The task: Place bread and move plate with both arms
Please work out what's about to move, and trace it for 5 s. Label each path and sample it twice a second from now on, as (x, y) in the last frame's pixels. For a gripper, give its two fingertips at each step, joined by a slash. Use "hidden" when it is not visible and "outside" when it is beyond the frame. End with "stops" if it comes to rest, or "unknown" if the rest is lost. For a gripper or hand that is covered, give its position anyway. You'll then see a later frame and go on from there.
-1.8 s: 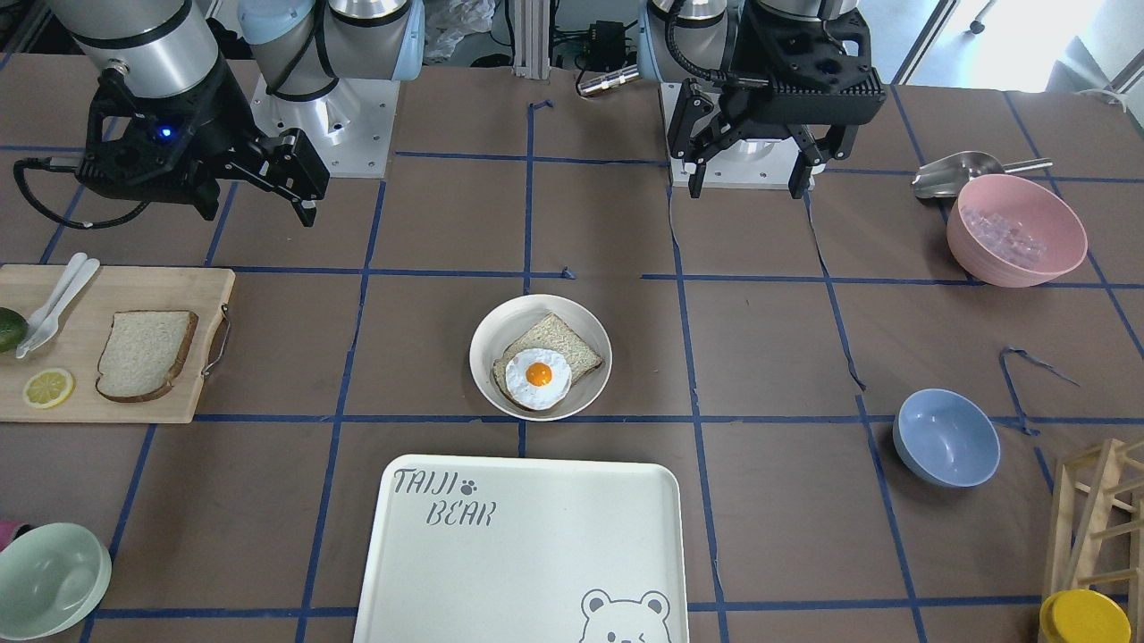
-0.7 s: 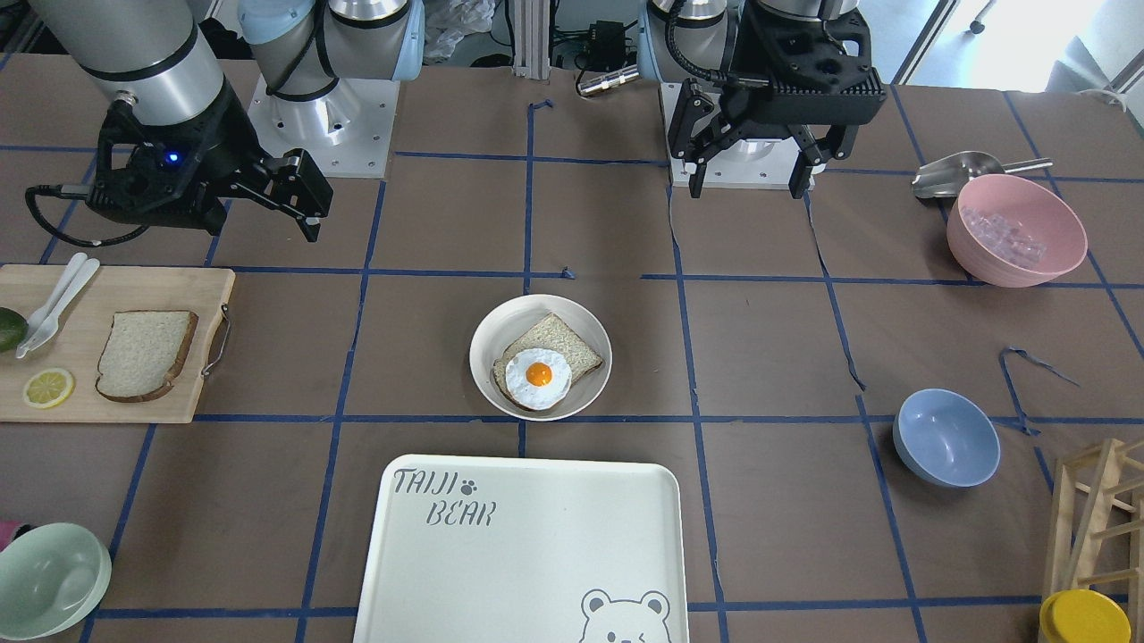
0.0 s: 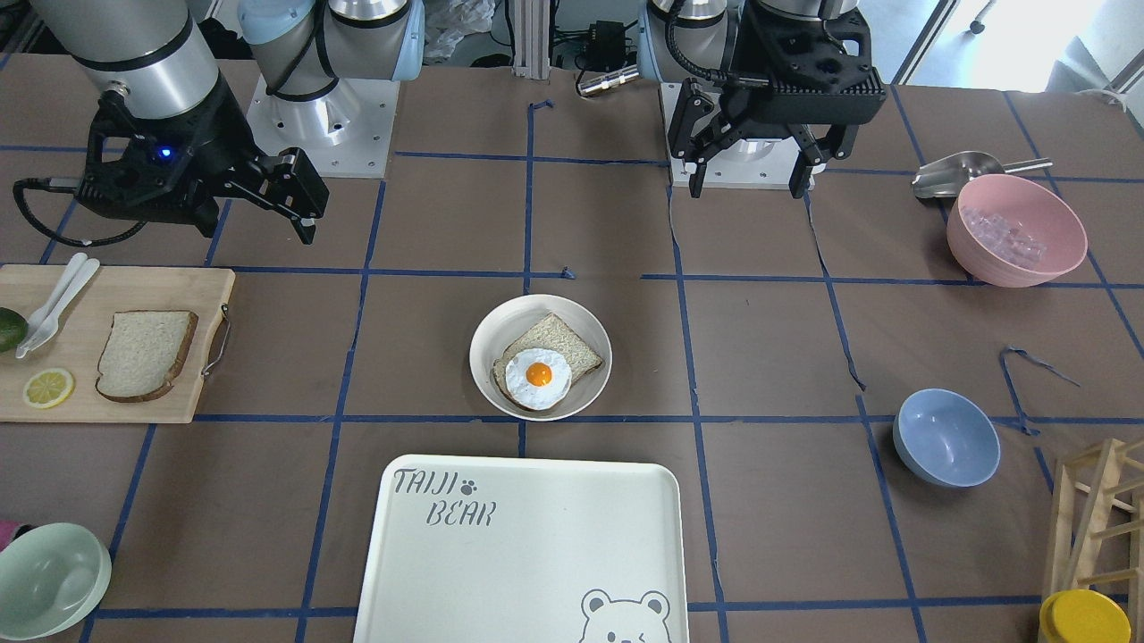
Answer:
robot's right gripper: (308, 238)/(219, 231) (309, 243)/(220, 237) (308, 240)/(219, 234) (305, 243)/(216, 236) (306, 255)/(220, 248) (252, 305)/(172, 294) (199, 355)/(129, 343) (191, 372)/(143, 363) (184, 380)/(144, 371) (178, 391)/(138, 382) (170, 389)/(148, 384)

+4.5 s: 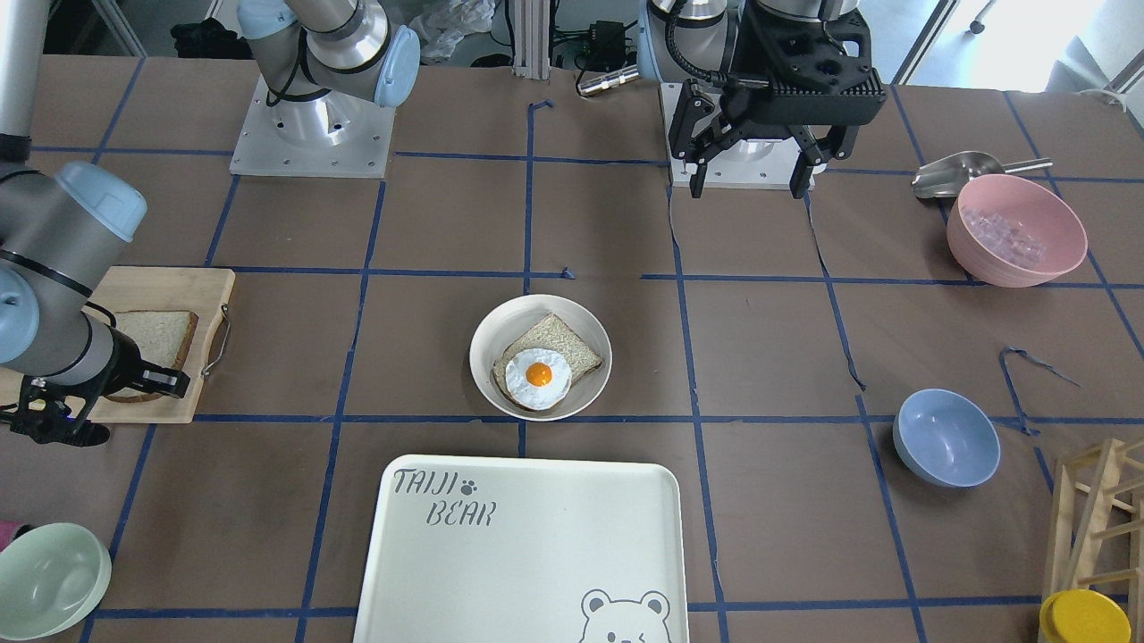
bread slice with brown crust: (147, 355) (144, 354) (142, 353) (140, 352) (127, 347) (173, 334) (258, 323) (373, 316) (488, 309) (525, 319) (535, 336)
robot's right gripper: (178, 391)/(139, 382) (169, 389)/(150, 385) (159, 385)/(158, 385) (147, 372)/(145, 372) (120, 356)/(119, 356) (144, 340)/(143, 340) (280, 332)/(279, 331) (429, 317)/(427, 317) (509, 310)/(508, 309) (522, 322)/(521, 321) (529, 344)/(528, 344)

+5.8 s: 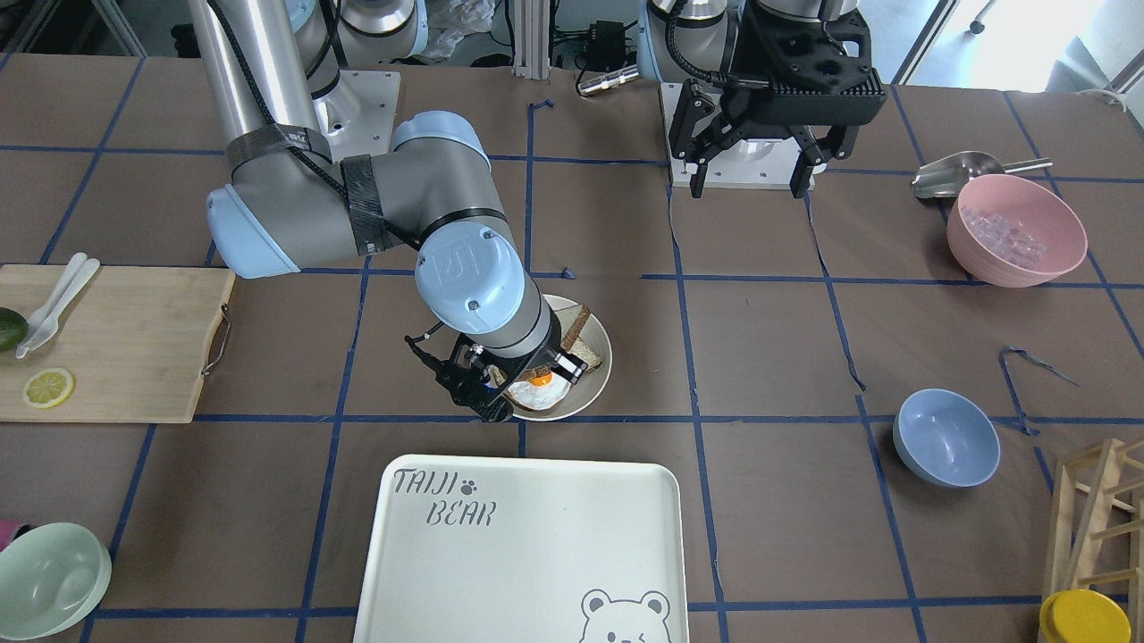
robot's left gripper: (791, 192)/(699, 192) (791, 192)/(700, 192) (791, 192)/(699, 192) (790, 194)/(699, 194) (775, 228)/(688, 228) (737, 300)/(660, 299) (701, 336)/(635, 334) (670, 364)/(609, 361) (651, 369)/(599, 366) (623, 369)/(614, 368) (619, 367)/(614, 367)
robot's right gripper: (553, 361)/(552, 361) (555, 375)/(553, 374) (569, 389)/(538, 370) (516, 387)/(467, 373) (456, 325)/(374, 337) (427, 245)/(342, 258) (411, 262)/(330, 272) (384, 305)/(301, 311) (357, 306)/(275, 310) (346, 308)/(264, 310) (337, 296)/(255, 296)

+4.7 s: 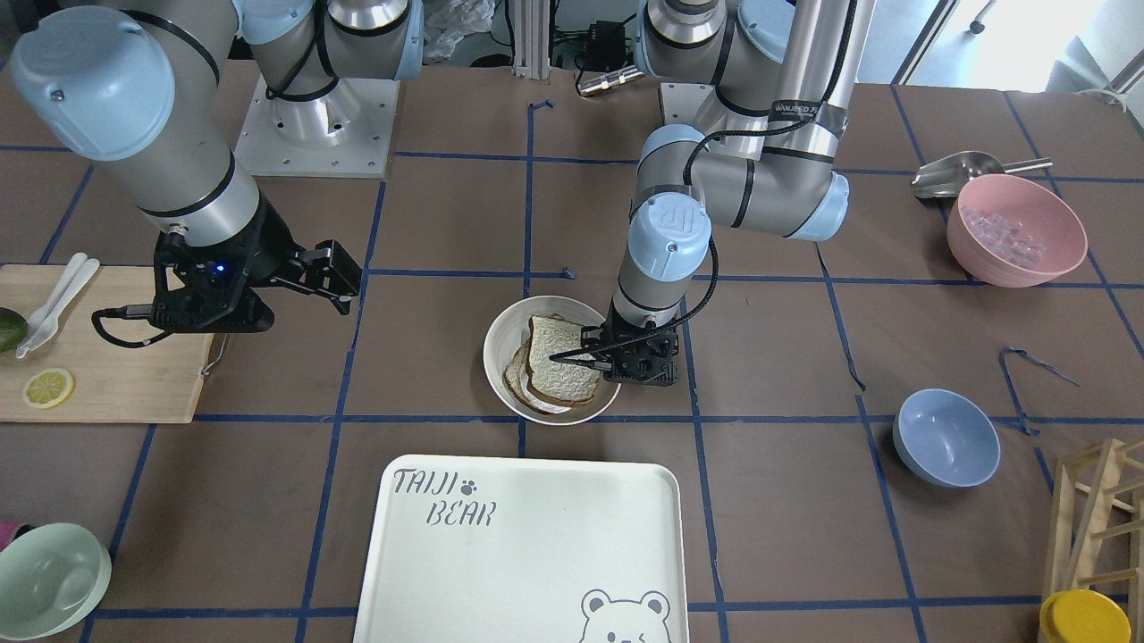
bread slice with brown crust: (563, 361) (550, 371) (543, 386) (540, 441) (538, 505) (536, 542) (534, 568) stops
round white plate: (552, 359) (544, 369) (536, 384) (534, 441) (534, 508) (531, 544) (527, 568) stops
pale bread slice: (556, 361) (546, 371) (539, 386) (537, 441) (536, 506) (534, 544) (533, 570) stops
fried egg: (552, 380) (544, 392) (539, 409) (537, 467) (536, 536) (533, 574) (531, 600) stops
robot's left gripper: (622, 368)/(615, 368) (613, 367)/(609, 367) (607, 374)/(604, 374) (611, 419)/(608, 419) (615, 490)/(612, 490) (612, 547)/(609, 547) (625, 547)/(598, 549) (667, 452)/(597, 456) (708, 307)/(631, 308) (734, 215)/(652, 211) (775, 204)/(689, 198)
robot's right gripper: (345, 307)/(263, 309) (331, 282)/(247, 282) (324, 230)/(237, 228) (315, 227)/(226, 226) (299, 234)/(207, 226) (299, 236)/(207, 228) (296, 236)/(204, 228) (295, 235)/(203, 226) (301, 236)/(208, 228) stops

